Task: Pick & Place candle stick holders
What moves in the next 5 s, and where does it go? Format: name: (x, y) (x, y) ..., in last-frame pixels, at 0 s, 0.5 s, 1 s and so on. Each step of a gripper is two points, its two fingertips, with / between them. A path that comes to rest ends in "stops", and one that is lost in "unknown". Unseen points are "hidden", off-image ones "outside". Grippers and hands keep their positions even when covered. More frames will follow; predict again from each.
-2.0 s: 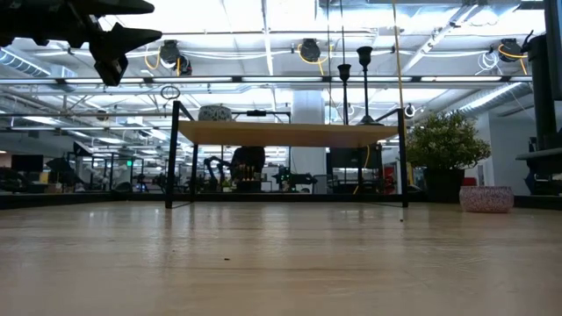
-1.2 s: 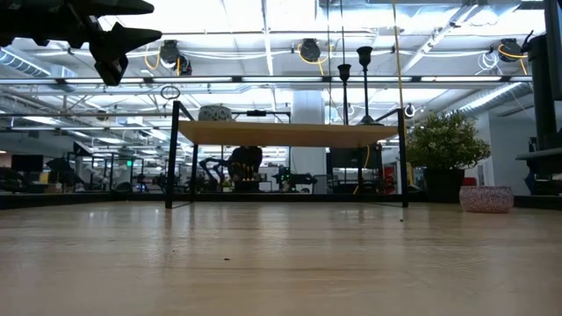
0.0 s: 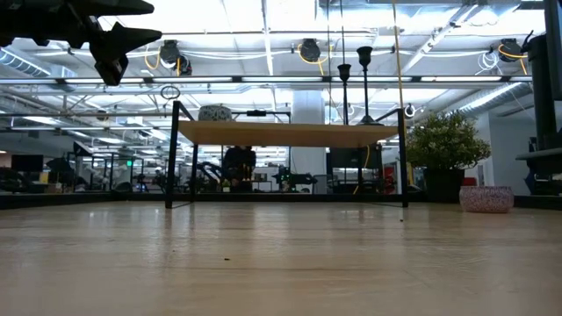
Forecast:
black candlestick holder: hidden hidden hidden hidden hidden hidden hidden hidden (349, 26) (342, 32) (335, 37)
robot's left gripper: (161, 32)/(151, 9) (161, 32)/(151, 9) (160, 34)/(151, 10) (160, 34)/(151, 10) (160, 34)/(151, 10) (161, 32)/(152, 8) outside outside outside outside outside

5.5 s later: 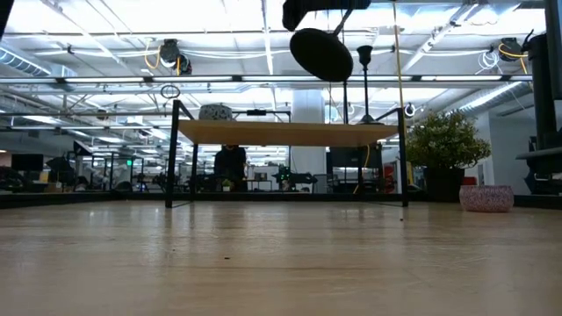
black candlestick holder: (328, 42) (331, 40) (333, 37) (336, 34) (332, 41) (328, 47) (329, 57) (330, 51) (320, 50) (326, 82) (328, 90)
robot's left gripper: (365, 4)/outside (368, 8)/outside outside outside outside (365, 12)/(366, 10) (358, 28)/(359, 27) (340, 26)/(341, 25) (325, 31)/(326, 30) (331, 65)/(332, 64) (335, 78)/(335, 78)

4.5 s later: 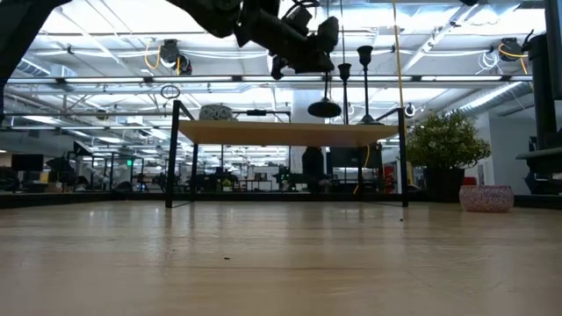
robot's left gripper: (331, 65)/(332, 64) (335, 78)/(335, 78) (336, 82)/(336, 81) (336, 86)/(337, 85) (333, 96)/(339, 94) (320, 94)/(336, 87) (295, 68)/(314, 54) (264, 34)/(281, 15) (230, 22)/outside (183, 15)/outside (181, 13)/outside
robot's right gripper: outside outside outside outside outside outside (451, 34)/(450, 36) (468, 97)/(470, 102) (505, 138)/(507, 139) (487, 161)/(493, 163) (487, 181)/(493, 181)

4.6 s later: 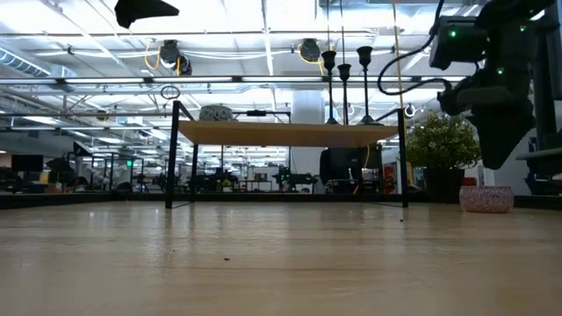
pink speckled candle holder: (486, 199) (486, 199) (486, 199) (486, 199) (483, 198) (475, 185) (450, 128) (402, 56) (348, 32) (294, 8) (278, 19)
robot's left gripper: (181, 13)/outside (181, 13)/outside (181, 13)/outside (181, 13)/outside (181, 14)/outside (180, 15)/outside (188, 18)/outside (225, 39)/(226, 4) (223, 40)/(224, 7) (230, 19)/outside (228, 23)/outside
robot's right gripper: (487, 166)/(493, 168) (488, 184)/(493, 184) (479, 184)/(485, 185) (480, 190)/(485, 191) (483, 193)/(487, 193) (485, 193)/(485, 193) (453, 145)/(453, 145) (400, 57)/(400, 57) (332, 14)/(332, 14) (298, 19)/(298, 19) (286, 33)/(286, 33)

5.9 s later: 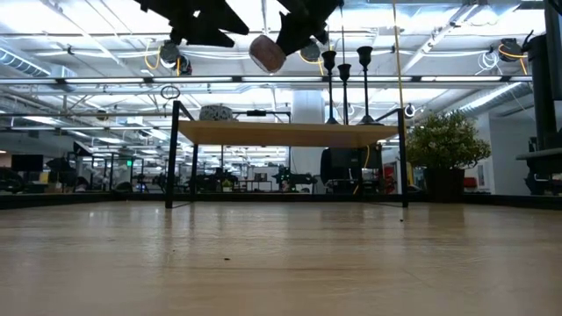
pink speckled candle holder: (267, 54) (261, 47) (256, 41) (256, 42) (255, 42) (253, 44) (251, 47) (260, 52) (269, 58) (277, 79) (275, 94)
robot's left gripper: (235, 42)/(247, 31) (243, 54)/(257, 18) (247, 51)/(259, 12) (257, 60)/(269, 21) (259, 54)/(266, 30) (258, 55)/(264, 38) (255, 59)/(261, 42) (253, 63)/(260, 48) (269, 68)/(278, 56) (273, 92)/(284, 82) (272, 96)/(284, 89)
robot's right gripper: (274, 58)/(274, 58) (267, 49)/(267, 49) (263, 44)/(263, 44) (262, 41)/(262, 41) (262, 40)/(262, 40) (261, 40)/(262, 40) (275, 40)/(278, 40) (299, 19)/(303, 20) (322, 35)/(325, 34) stops

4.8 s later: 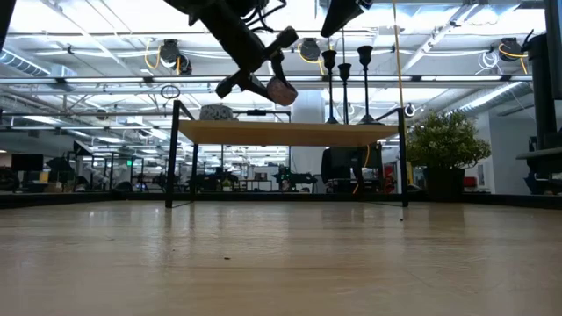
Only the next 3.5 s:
pink speckled candle holder: (282, 91) (263, 98) (259, 106) (254, 110) (251, 113) (252, 116) stops
robot's left gripper: (278, 100)/(290, 91) (261, 107)/(273, 101) (253, 113)/(266, 107) (248, 120)/(260, 115) (247, 124)/(259, 119) (246, 126)/(263, 119) (245, 127)/(264, 118) (241, 98)/(257, 86)

